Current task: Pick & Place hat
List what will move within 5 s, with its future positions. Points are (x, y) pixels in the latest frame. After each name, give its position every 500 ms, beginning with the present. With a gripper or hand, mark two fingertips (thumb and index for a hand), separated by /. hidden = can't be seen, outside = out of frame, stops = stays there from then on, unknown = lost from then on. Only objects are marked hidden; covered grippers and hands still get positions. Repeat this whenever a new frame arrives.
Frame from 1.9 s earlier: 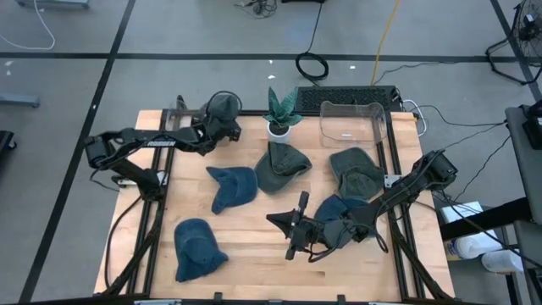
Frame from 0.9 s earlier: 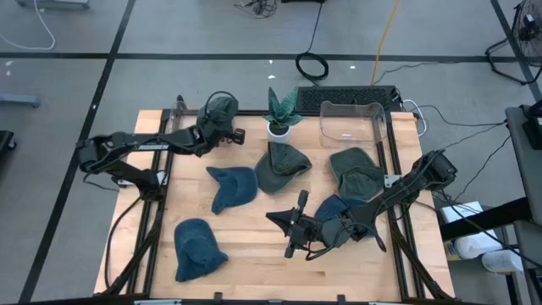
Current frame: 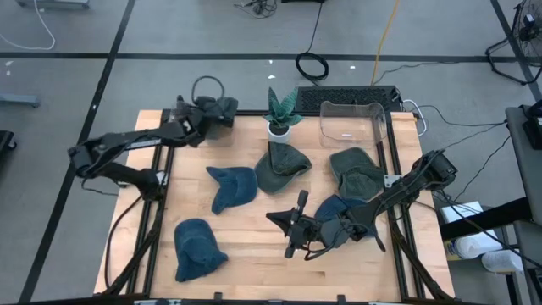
robot's left gripper: (216, 104)/(216, 104) (225, 117)/(225, 117) (226, 113)/(226, 113) (238, 124)/(238, 124) (248, 162)/(248, 162) (247, 200)/(247, 200) (246, 209)/(246, 209) stops
robot's right gripper: (266, 215)/(267, 215) (267, 215)/(267, 215) (266, 214)/(267, 214) (267, 214)/(267, 214) (267, 214)/(267, 213) (282, 187)/(286, 182) (297, 161)/(311, 151) (305, 120)/(319, 111) (296, 114)/(303, 104) (292, 122)/(299, 110) (293, 160)/(293, 145)

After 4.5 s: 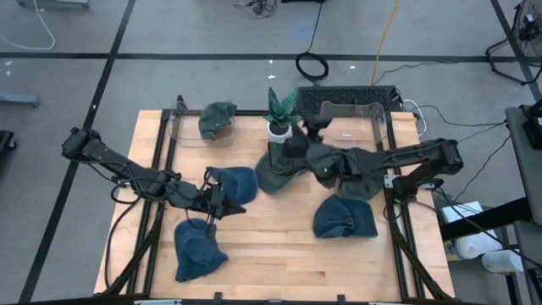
green baseball cap: (357, 175) (357, 175) (357, 175) (357, 175) (357, 175) (357, 175) (357, 175) (357, 174) (357, 174) (341, 175) (322, 167)
robot's left gripper: (246, 211)/(246, 211) (246, 211)/(246, 211) (246, 211)/(246, 211) (246, 210)/(246, 212) (248, 206)/(247, 213) (248, 205)/(247, 215) (248, 205)/(247, 215) (249, 204)/(247, 215) (248, 205)/(247, 214) (248, 204)/(247, 213) (242, 192)/(240, 204)
robot's right gripper: (292, 122)/(299, 110) (293, 160)/(293, 145) (319, 149)/(327, 135) (322, 145)/(332, 135) (323, 158)/(334, 149) (331, 171)/(341, 162) (328, 173)/(338, 164) (335, 175)/(340, 169) (339, 172)/(340, 172) (332, 176)/(332, 176) (331, 177)/(331, 177)

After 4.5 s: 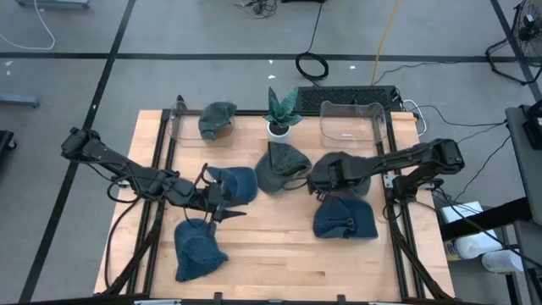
green baseball cap: (341, 175) (322, 167) (304, 160) (286, 151) (273, 144) (266, 145) (264, 146) (256, 115) (247, 103) (240, 105) (236, 110)
robot's left gripper: (248, 204)/(247, 213) (242, 192)/(240, 204) (239, 189)/(238, 200) (239, 178)/(239, 193) (235, 162)/(239, 184) (224, 150)/(233, 169) (213, 138)/(226, 155) (210, 136)/(223, 151) (212, 128)/(226, 143) (221, 126)/(235, 139) (221, 130)/(227, 136)
robot's right gripper: (332, 176)/(332, 176) (331, 177)/(331, 177) (313, 169)/(313, 169) (290, 156)/(290, 156) (279, 145)/(279, 145) (269, 147)/(269, 147) (269, 154)/(269, 154) (267, 109)/(267, 109) (256, 98)/(256, 98) (248, 105)/(248, 105) (248, 106)/(248, 106)

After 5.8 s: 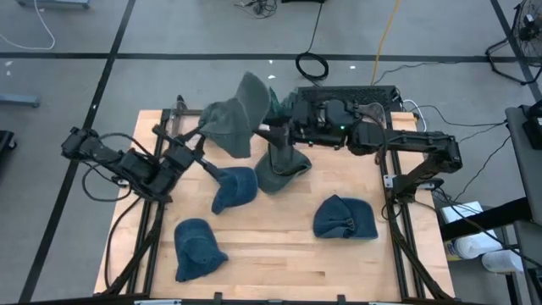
green baseball cap: (236, 117) (194, 113) (209, 94) (201, 90) (205, 97) (208, 104) (211, 108) (216, 110) (220, 114) stops
robot's left gripper: (207, 121)/(209, 123) (192, 93)/(195, 94) (192, 73)/(195, 75) (171, 67)/(174, 67) (187, 76)/(190, 76) (198, 87)/(201, 88) (199, 91)/(202, 92) (195, 91)/(209, 95) (199, 94)/(216, 100) (210, 105)/(223, 115) (216, 112)/(222, 118)
robot's right gripper: (254, 130)/(256, 121) (277, 150)/(277, 137) (284, 160)/(283, 147) (283, 161)/(283, 149) (283, 164)/(282, 152) (283, 165)/(282, 152) (281, 154)/(281, 142) stops

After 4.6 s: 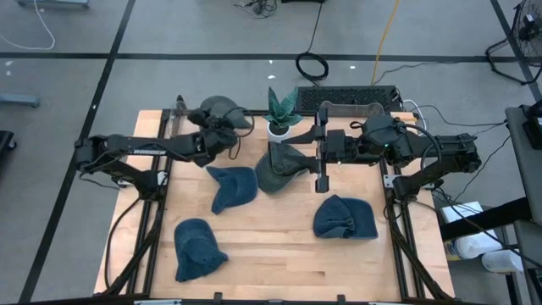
green baseball cap: (222, 114) (219, 115) (210, 119) (202, 115) (194, 114) (188, 118) (196, 118) (201, 117) stops
robot's left gripper: (211, 107)/(225, 119) (218, 114)/(221, 117) (196, 104)/(196, 104) (181, 96)/(181, 96) (180, 103)/(180, 103) (172, 107)/(172, 107) (186, 110)/(187, 110) (197, 108)/(208, 105) (201, 104)/(219, 106) (215, 109)/(229, 122) (202, 108)/(212, 124)
robot's right gripper: (281, 154)/(281, 142) (281, 154)/(281, 142) (281, 154)/(281, 142) (281, 156)/(281, 145) (281, 158)/(281, 147) (282, 162)/(282, 151) (281, 166)/(280, 155) stops

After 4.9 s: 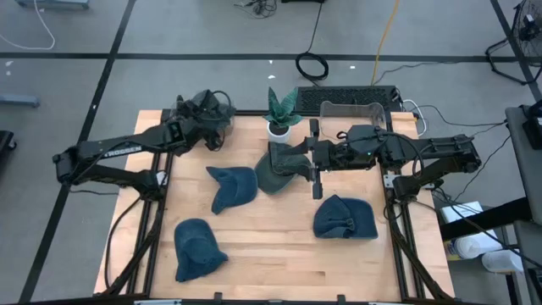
green baseball cap: (202, 114) (203, 115) (203, 117) (206, 118) (209, 120) stops
passerby's hand: outside outside outside outside outside outside (139, 35)/(146, 40) (137, 78)/(142, 83) outside outside outside
robot's left gripper: (205, 108)/(216, 123) (195, 115)/(201, 130) (190, 113)/(198, 127) (206, 124)/(213, 134) (212, 127)/(219, 137) (209, 125)/(216, 135) (203, 113)/(214, 130) (201, 112)/(211, 130) (216, 133)/(220, 150) (234, 146)/(237, 161) (250, 153)/(255, 167)
robot's right gripper: (278, 166)/(278, 155) (274, 170)/(274, 159) (274, 169)/(274, 159) (274, 170)/(274, 159) (274, 170)/(274, 160) (274, 170)/(274, 160) (274, 170)/(274, 160) (274, 170)/(274, 160) (275, 161)/(278, 154) (278, 175)/(281, 168) (286, 186)/(287, 177)

